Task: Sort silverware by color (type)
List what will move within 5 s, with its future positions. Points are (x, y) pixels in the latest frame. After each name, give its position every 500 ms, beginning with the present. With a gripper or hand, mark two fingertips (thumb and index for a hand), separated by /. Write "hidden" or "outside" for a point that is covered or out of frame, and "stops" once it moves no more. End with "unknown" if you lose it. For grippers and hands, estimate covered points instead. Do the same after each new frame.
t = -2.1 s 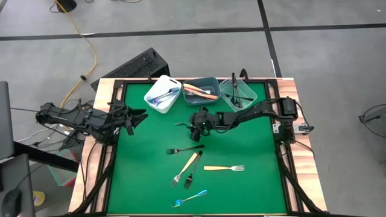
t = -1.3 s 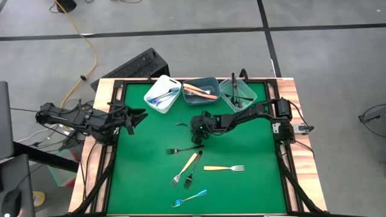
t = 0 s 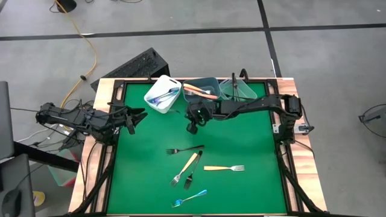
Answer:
dark blue metal utensil: (185, 115) (191, 99) (183, 89) (169, 87) (165, 90) (163, 93) stops
human hand: outside outside outside outside (183, 216)/(177, 212) (178, 216)/(171, 212) (183, 215)/(175, 206) stops
robot's left gripper: (145, 110)/(147, 113) (145, 110)/(148, 113) (145, 110)/(147, 114) (138, 106)/(139, 110) (134, 99)/(135, 102) (131, 96)/(134, 99) stops
robot's right gripper: (185, 117)/(185, 116) (185, 94)/(185, 94) (183, 85)/(183, 85) (174, 82)/(174, 82) (170, 87)/(170, 87) (165, 92)/(165, 92) (169, 91)/(169, 91) (165, 90)/(165, 89) (164, 90)/(164, 90) (164, 90)/(164, 90) (166, 94)/(166, 93)

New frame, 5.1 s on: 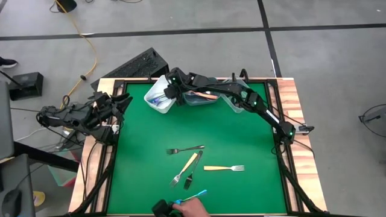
robot's left gripper: (130, 94)/(133, 97) (130, 94)/(133, 97) (130, 94)/(133, 97) (131, 96)/(133, 97) (131, 99)/(131, 101) (130, 103)/(131, 105) (131, 104)/(131, 106) (131, 104)/(132, 106) (128, 102)/(131, 104) stops
robot's right gripper: (166, 93)/(166, 92) (163, 89)/(162, 87) (163, 84)/(163, 81) (164, 67)/(165, 64) (175, 54)/(176, 51) (207, 68)/(207, 65) (237, 77)/(237, 74) (247, 99)/(247, 96) (223, 141)/(223, 138) (219, 166)/(219, 162) (217, 175)/(217, 165)

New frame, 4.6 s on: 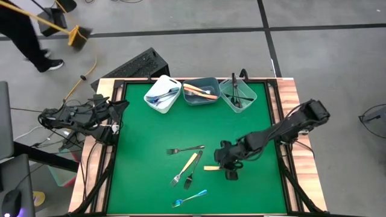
wooden-handled fork: (224, 168) (224, 168) (224, 168) (224, 168) (224, 168) (223, 168) (218, 162) (206, 126) (202, 92) stops
robot's right gripper: (219, 170)/(219, 165) (217, 173)/(216, 164) (217, 170)/(217, 160) (218, 172)/(218, 162) (218, 172)/(218, 164) (218, 169)/(218, 167) (211, 160)/(211, 158) (197, 125)/(197, 123) (195, 87)/(196, 86) (194, 84)/(195, 82) (195, 90)/(195, 88)

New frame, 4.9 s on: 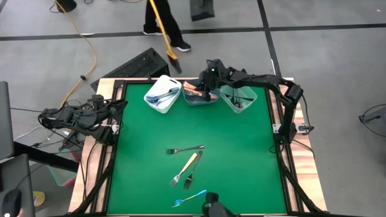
human hand: outside outside (235, 216)/(231, 209) (235, 215)/(228, 207) (234, 214)/(225, 204) (232, 213)/(222, 201) outside outside outside outside outside
robot's right gripper: (195, 89)/(195, 88) (196, 90)/(196, 89) (198, 91)/(198, 89) (198, 91)/(198, 90) (198, 92)/(198, 89) (198, 92)/(199, 88) (199, 85)/(200, 78) (196, 97)/(195, 89) (186, 132)/(185, 123) (184, 148)/(182, 140) (181, 150)/(180, 142)

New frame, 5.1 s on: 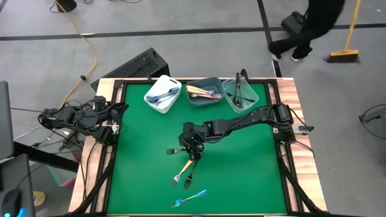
black fork: (185, 149) (185, 149) (185, 149) (185, 149) (184, 149) (181, 148) (177, 128) (187, 102) (201, 77) (221, 63) (228, 62)
robot's right gripper: (181, 151)/(180, 143) (181, 150)/(180, 142) (181, 152)/(180, 144) (184, 152)/(183, 147) (184, 151)/(184, 151) (178, 148)/(178, 147) (175, 131)/(175, 131) (180, 105)/(181, 105) (199, 77)/(200, 77) (220, 63)/(220, 63) (229, 63)/(229, 62)

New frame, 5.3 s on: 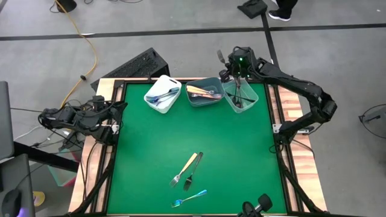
black fork: (227, 65) (226, 75) (229, 83) (233, 88) (233, 90) (232, 93) (232, 94) (232, 95) hidden hidden (232, 95)
robot's right gripper: (225, 66)/(225, 66) (224, 73)/(224, 73) (229, 83)/(229, 83) (232, 85)/(232, 85) (233, 88)/(233, 88) (231, 92)/(232, 92) (231, 93)/(232, 92) (231, 95)/(234, 92) (232, 90)/(237, 87) (224, 88)/(228, 83) (211, 120)/(212, 112)

